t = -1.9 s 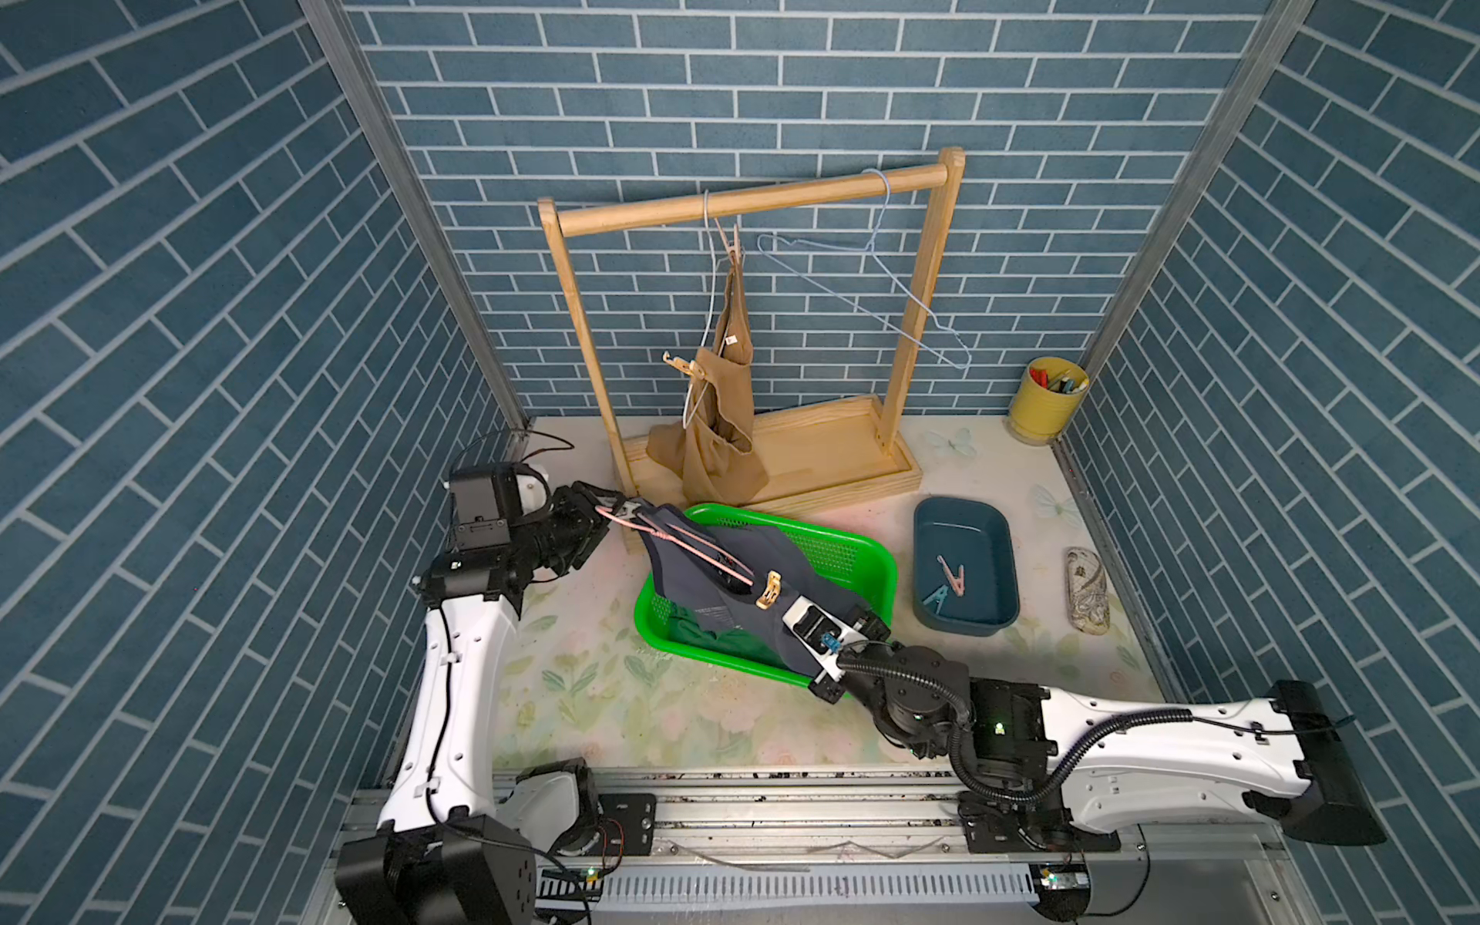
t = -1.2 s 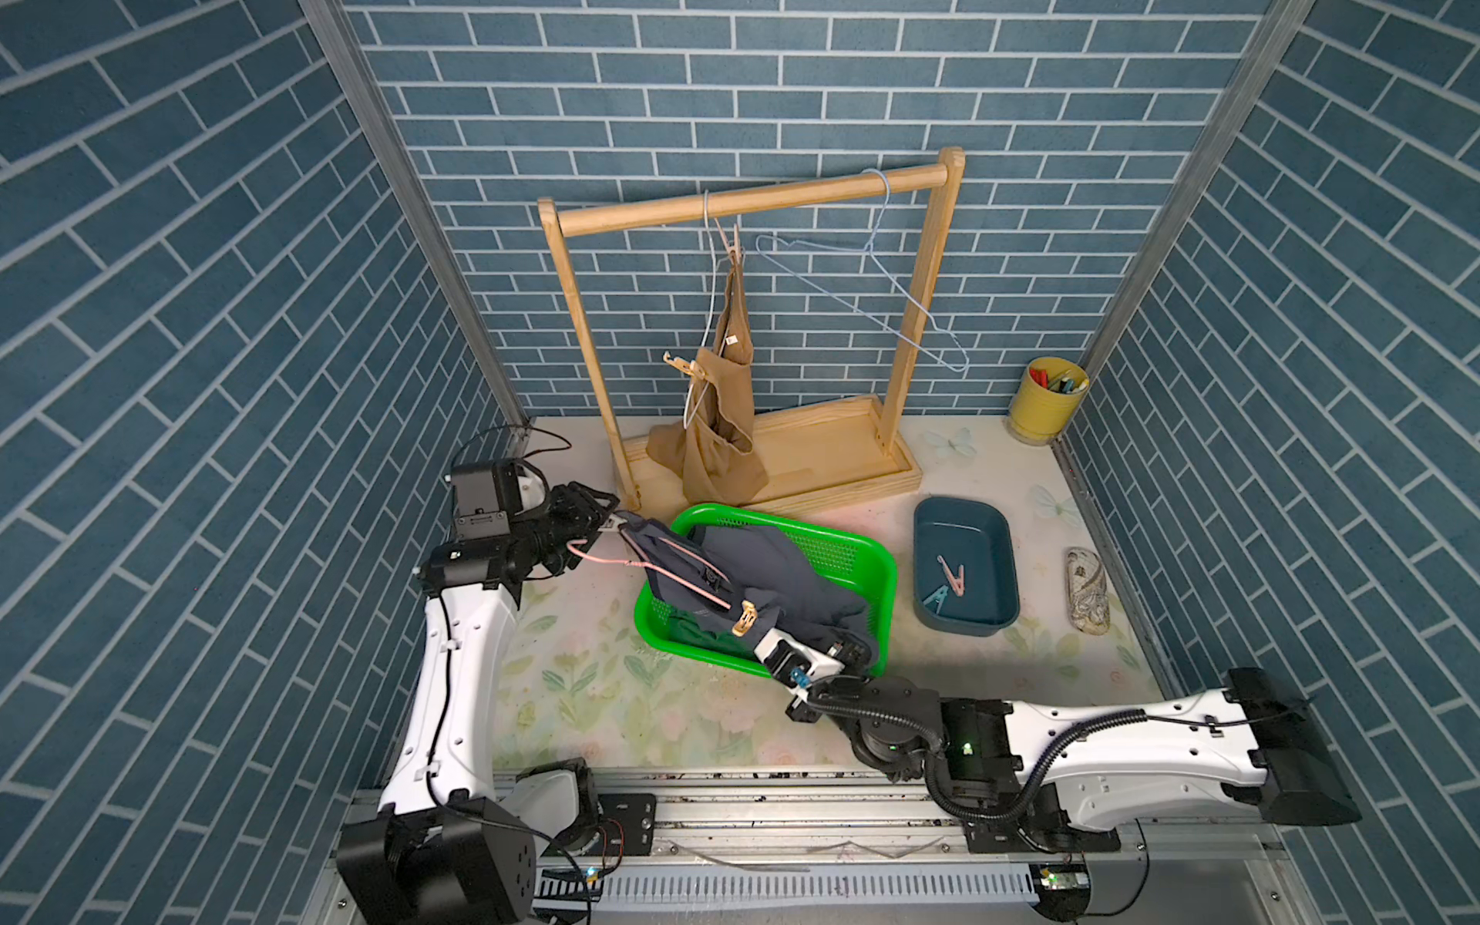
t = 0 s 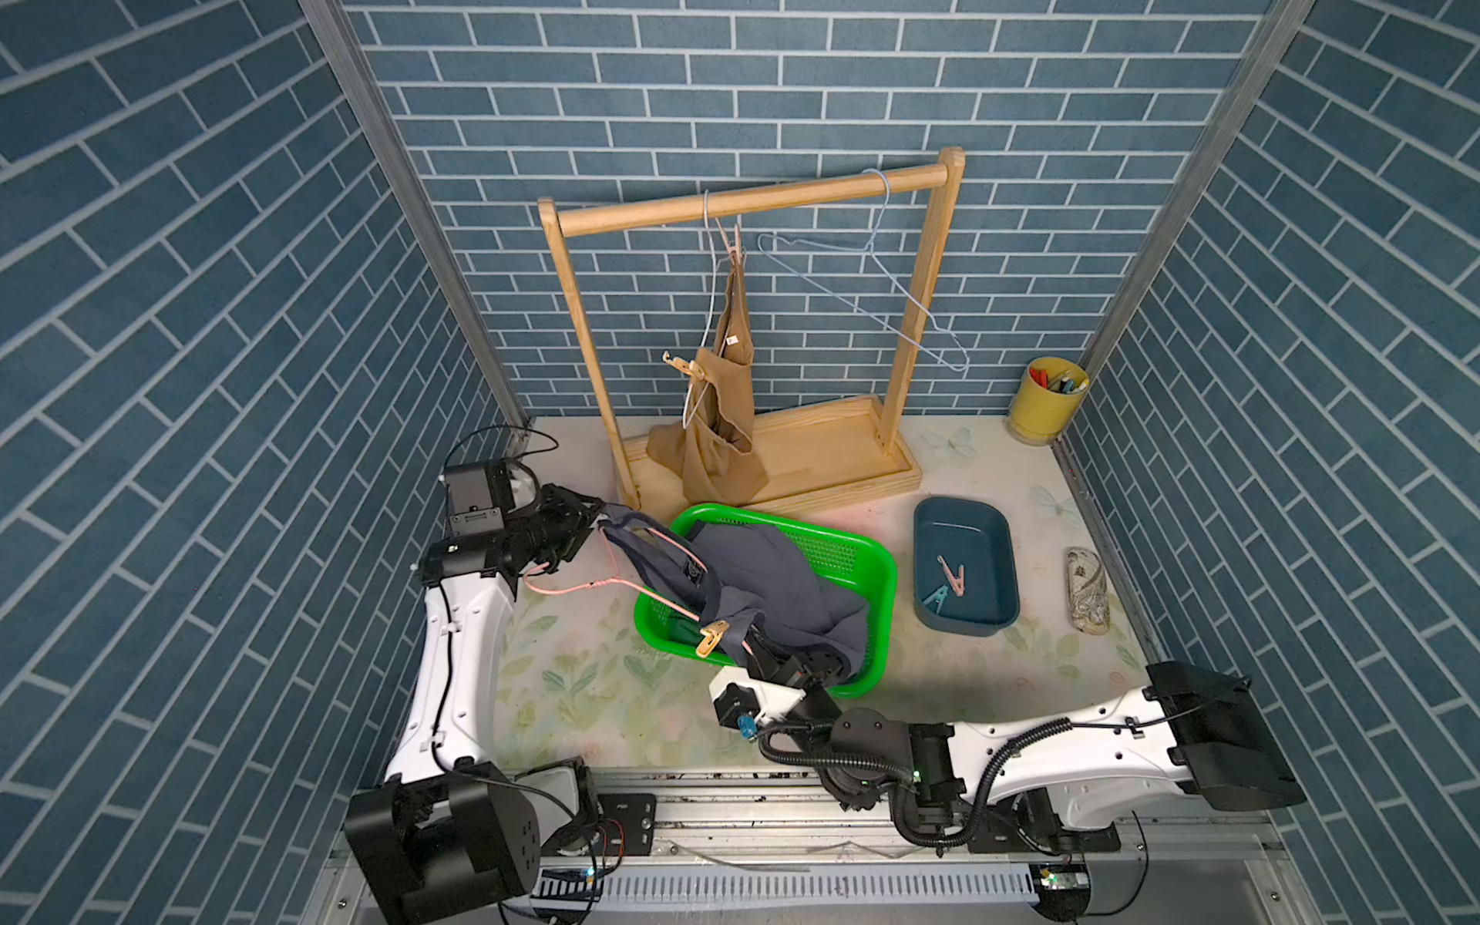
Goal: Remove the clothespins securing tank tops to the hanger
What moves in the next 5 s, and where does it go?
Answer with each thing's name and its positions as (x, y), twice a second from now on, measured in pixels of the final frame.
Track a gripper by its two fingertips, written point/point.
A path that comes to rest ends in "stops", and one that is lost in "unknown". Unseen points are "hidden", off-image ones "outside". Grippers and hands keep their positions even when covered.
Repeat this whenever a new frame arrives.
pink wire hanger: (636, 585) (641, 580) (643, 585) (697, 547) (795, 469) (817, 444) (826, 427) (835, 412) stops
navy printed tank top: (758, 590) (758, 587) (761, 589) (747, 586) (779, 567) (787, 554) (790, 543) stops
yellow clothespin: (710, 638) (715, 638) (719, 642) (767, 593) (863, 497) (886, 461) (896, 436) (906, 412) stops
pale grey clothespin: (601, 518) (599, 511) (597, 517) (589, 516) (663, 550) (760, 550) (857, 544) (949, 540) stops
robot's left gripper: (593, 521)/(602, 502) (586, 522)/(599, 495) (590, 513)/(595, 499) (575, 509)/(581, 498) (641, 532)/(649, 524) (777, 563)/(789, 560) (914, 546)/(929, 551) (951, 565)/(967, 572) (960, 566)/(975, 572) (927, 563)/(962, 577) (943, 562)/(997, 585)
robot's right gripper: (745, 631)/(747, 629) (749, 632)/(750, 630) (752, 635)/(753, 633) (789, 602)/(791, 600) (880, 529)/(882, 528) (888, 475)/(890, 475) (899, 447)/(900, 448) stops

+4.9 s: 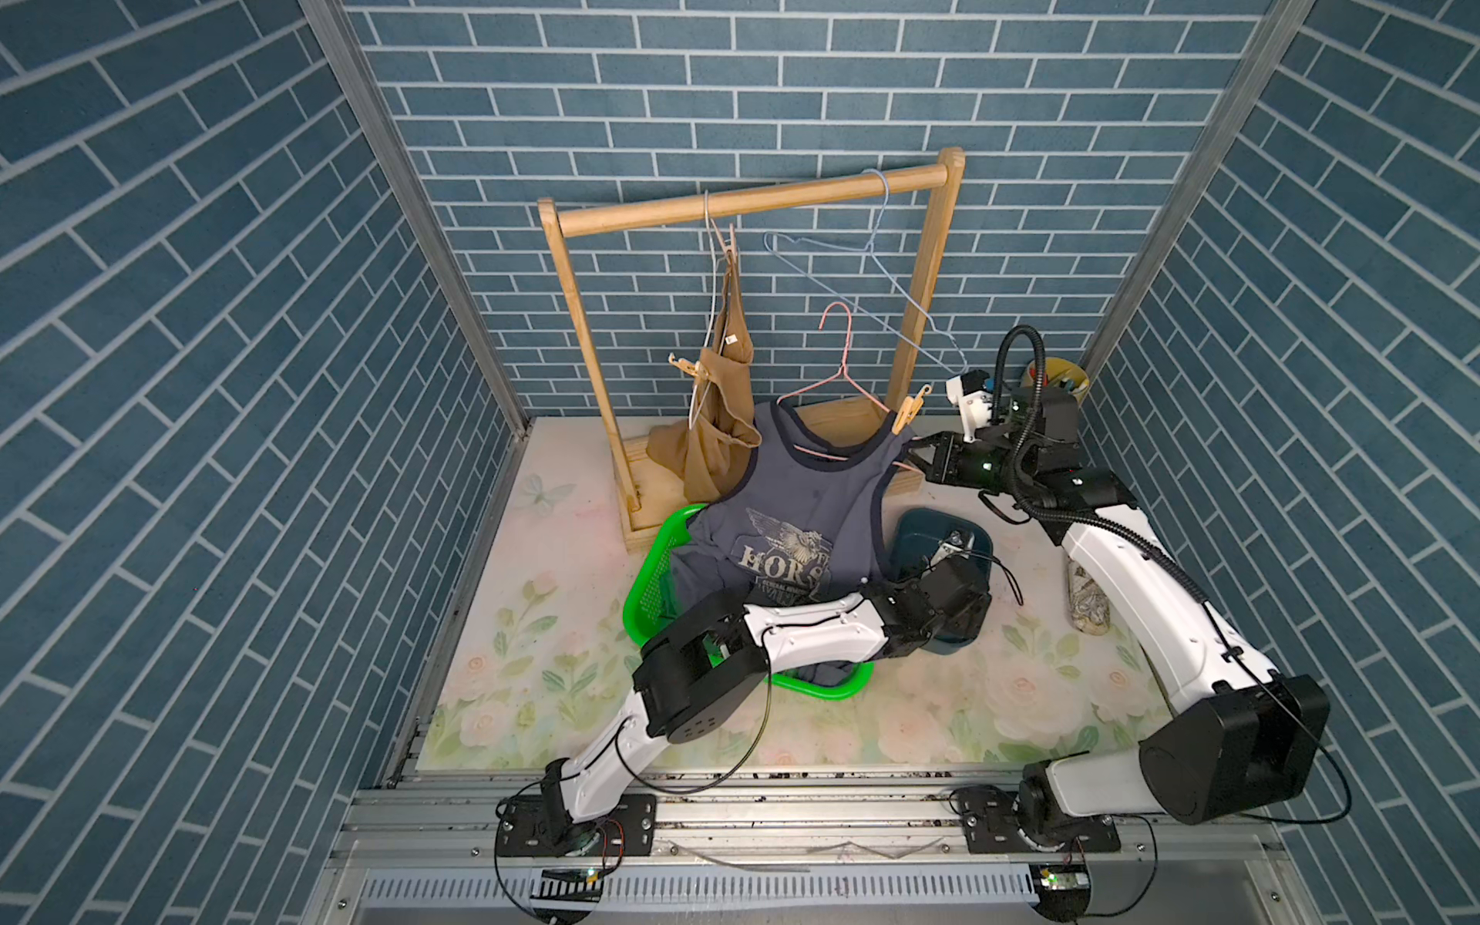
pink wire hanger: (832, 407) (837, 410) (831, 437) (801, 480) (774, 480) (760, 457) (753, 450) (743, 446) (734, 448) (729, 460) (721, 487)
navy printed tank top: (786, 532) (790, 532) (791, 551) (783, 574) (772, 574) (764, 566) (759, 562) (753, 558) (748, 559) (747, 565) (748, 573)
yellow clothespin: (909, 409) (914, 416) (910, 446) (886, 490) (870, 496) (865, 480) (856, 476) (840, 476) (826, 475) (821, 480) (812, 499)
pale grey clothespin: (950, 550) hidden (930, 604) stops
robot's left gripper: (929, 574)/(979, 595) (939, 572)/(994, 597) (825, 560)/(882, 579) (646, 498)/(699, 477) (611, 527)/(652, 494) (542, 493)/(592, 459) (606, 467)/(642, 434) (631, 458)/(655, 429) (638, 462)/(661, 435) (603, 479)/(645, 447) (628, 470)/(655, 435)
robot's right gripper: (905, 448)/(906, 448) (909, 449)/(910, 449) (908, 485)/(910, 486) (883, 531)/(885, 531) (862, 552)/(863, 551) (859, 520)/(860, 519) (849, 522)/(850, 521) (828, 518)/(829, 517) (811, 517)/(812, 516) (812, 521)/(812, 520) (809, 531)/(809, 530)

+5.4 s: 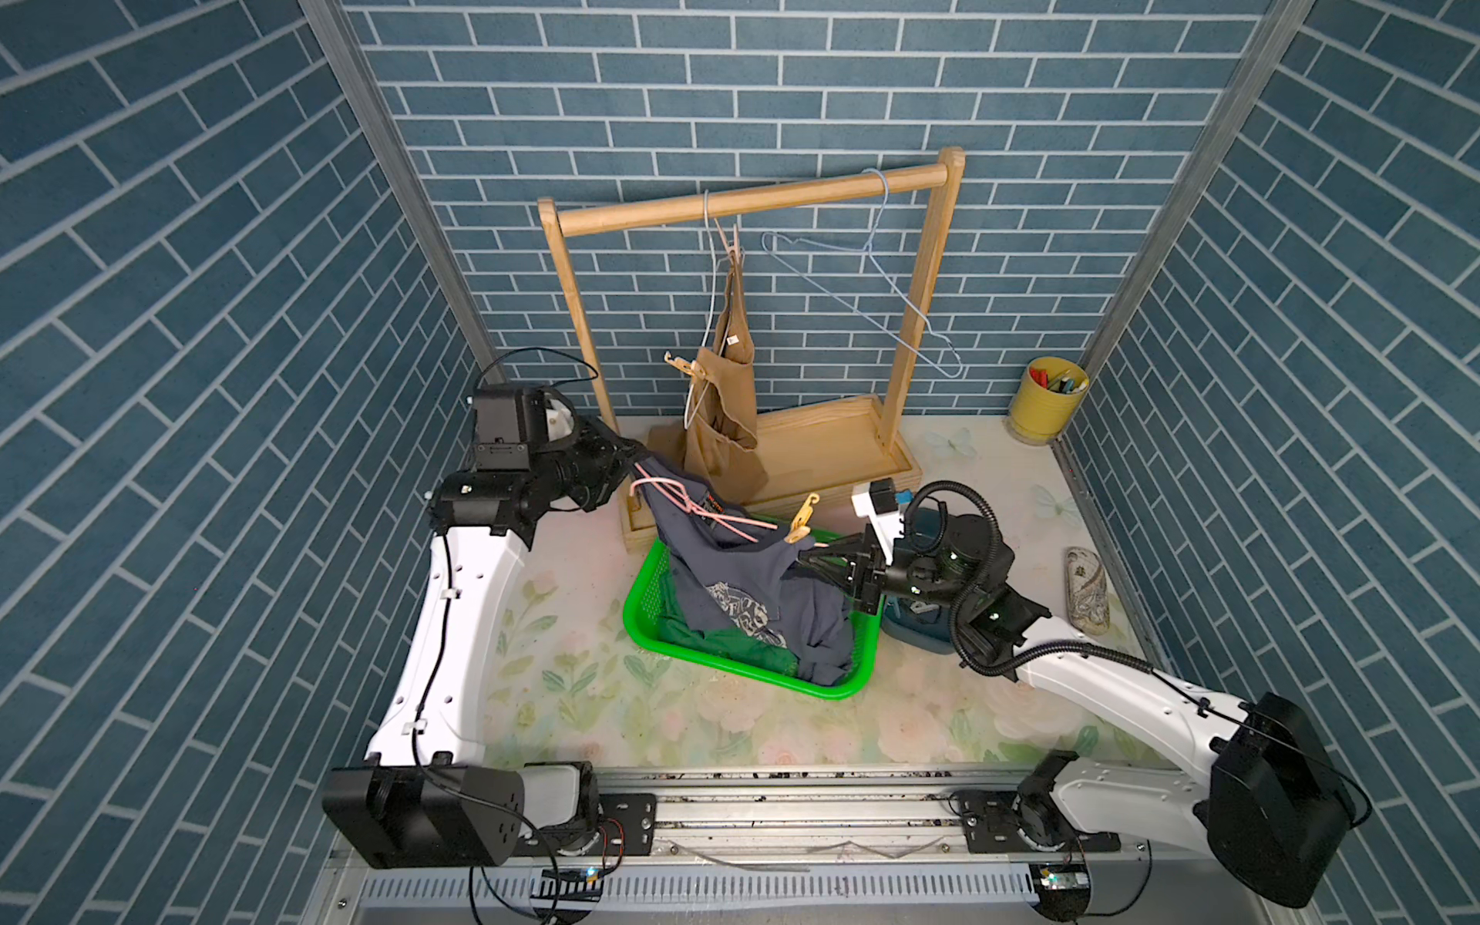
pink wire hanger: (715, 511) (697, 529) (691, 536) stops
yellow clothespin: (802, 518) (774, 574) (760, 603) (759, 601) (761, 597) (783, 593) (805, 590) (856, 586) (913, 582) (916, 579) hidden
robot's right gripper: (800, 553)/(801, 552) (778, 604)/(787, 578) (769, 644)/(785, 606) (756, 622)/(780, 583) (749, 602)/(762, 583) (754, 598)/(764, 583) (766, 609)/(775, 593) (862, 563)/(875, 555) (907, 584)/(920, 580) (901, 585)/(926, 578) (896, 563)/(930, 555)

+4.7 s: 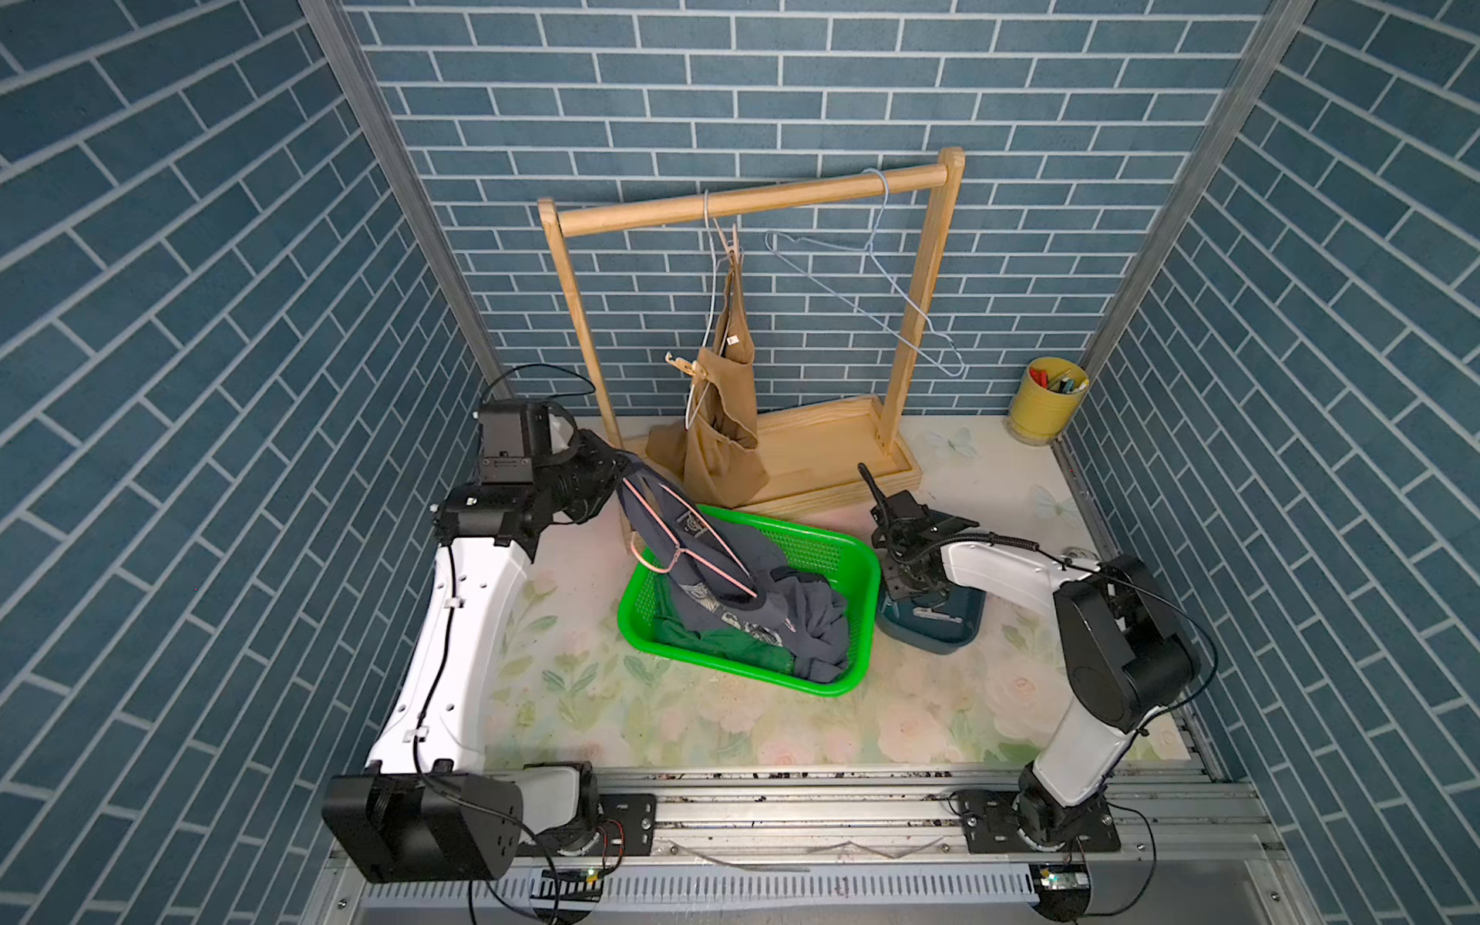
pink wire hanger: (687, 541) (687, 543) (687, 546) (685, 552) (669, 553) (657, 552) (665, 558) (677, 580) (686, 601) stops
robot's left gripper: (627, 463)/(628, 460) (627, 463)/(629, 460) (627, 463)/(629, 460) (624, 466)/(626, 464) (617, 464)/(619, 462) (597, 453)/(599, 451) (614, 455)/(615, 452) (626, 465)/(627, 463) (650, 510)/(652, 508) stops
robot's right gripper: (896, 584)/(927, 577) (856, 553)/(891, 541) (729, 550)/(759, 532) (746, 584)/(764, 573) (767, 602)/(769, 601) (764, 625)/(765, 623) (771, 627)/(772, 626) (776, 594)/(778, 593) (790, 612)/(817, 598) (731, 664)/(756, 639) (770, 658)/(778, 650)

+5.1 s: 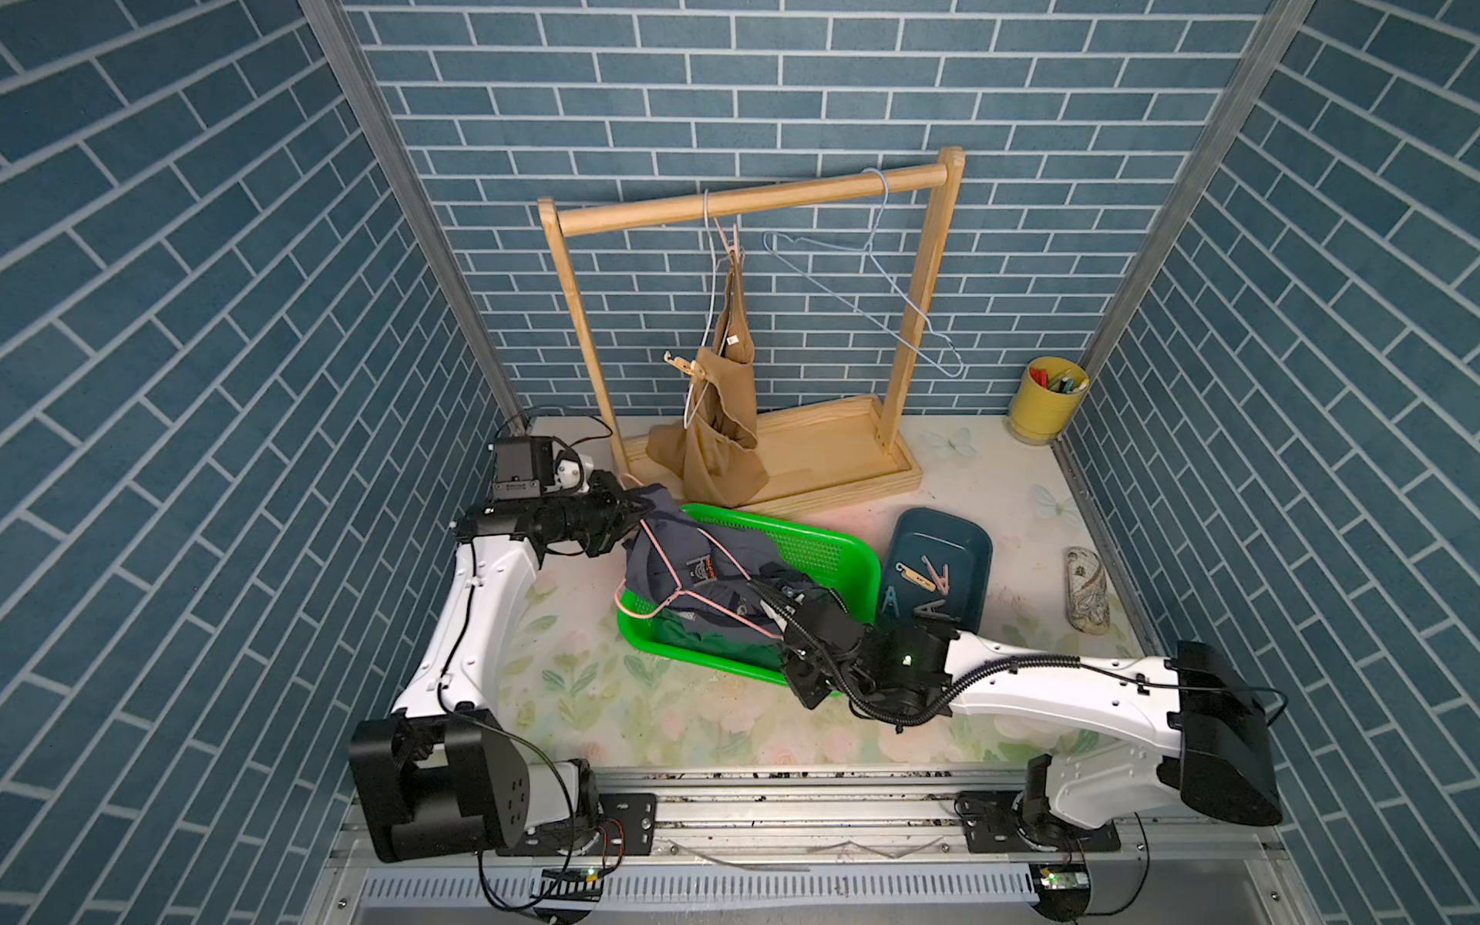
pink wire hanger: (691, 587) (690, 587) (688, 587) (710, 579) (749, 566) (837, 534) (907, 491) (901, 432) (863, 351) (863, 301) (849, 271)
navy printed tank top: (728, 585) (729, 585) (730, 585) (733, 587) (737, 591) (740, 592) (748, 600) stops
robot's left gripper: (652, 507)/(653, 505) (646, 514)/(647, 512) (642, 516)/(643, 514) (641, 515)/(642, 512) (682, 527)/(692, 514) (661, 533)/(689, 512) (672, 561)/(700, 545) (714, 578)/(730, 571) (682, 573)/(728, 556) (672, 571)/(721, 556) (673, 557)/(721, 542)
robot's right gripper: (782, 658)/(794, 647) (781, 662)/(802, 641) (760, 658)/(786, 629) (788, 651)/(789, 650) (833, 667)/(835, 665) (913, 678)/(916, 676) (960, 634)/(963, 633) (924, 565)/(927, 565) (879, 465)/(882, 465) (861, 410)/(863, 411) (839, 382)/(841, 383)

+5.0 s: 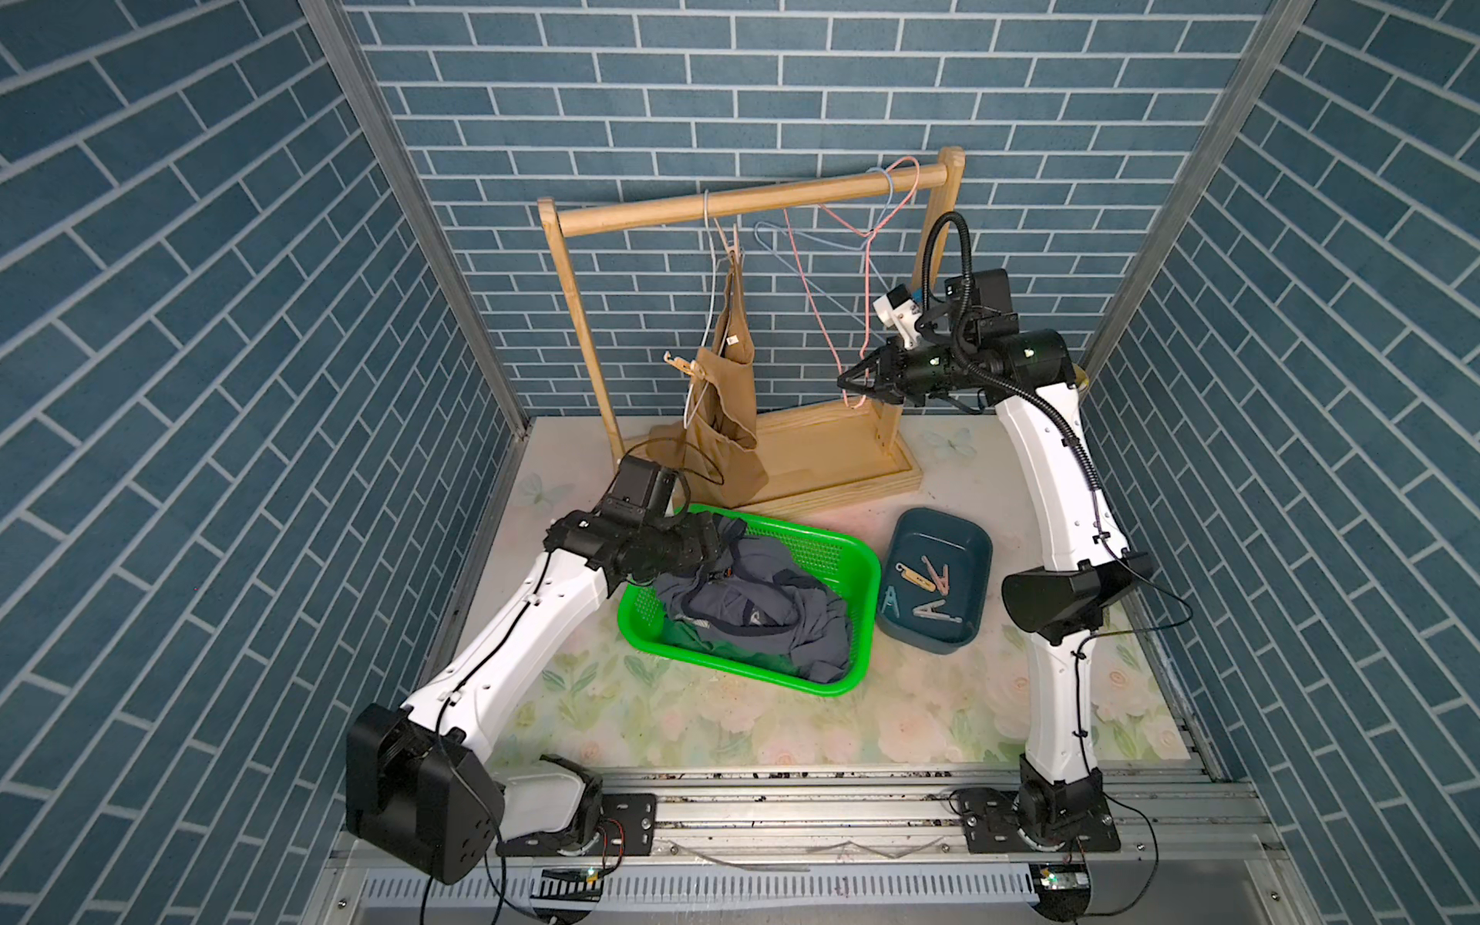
pink wire hanger: (849, 271) (832, 254) (843, 257) (855, 286) (848, 364) (842, 442) (828, 460) (816, 469) (807, 460) (821, 469) (832, 465)
robot's left gripper: (673, 557)/(721, 542) (677, 545)/(725, 530) (688, 552)/(735, 538) (680, 520)/(728, 509) (745, 447)/(796, 429) (779, 406)/(823, 382) (786, 404)/(810, 384) (791, 391)/(793, 385) (777, 386)/(778, 384) (776, 406)/(776, 403) (779, 406)/(778, 403)
robot's right gripper: (839, 382)/(841, 383) (823, 363)/(824, 364) (837, 370)/(838, 371) (846, 414)/(847, 415) (880, 511)/(882, 511) (862, 564)/(864, 563) (845, 572)/(847, 572) (837, 577)/(839, 576) (859, 615)/(884, 596) (860, 590)/(888, 570) (891, 571)/(919, 556)

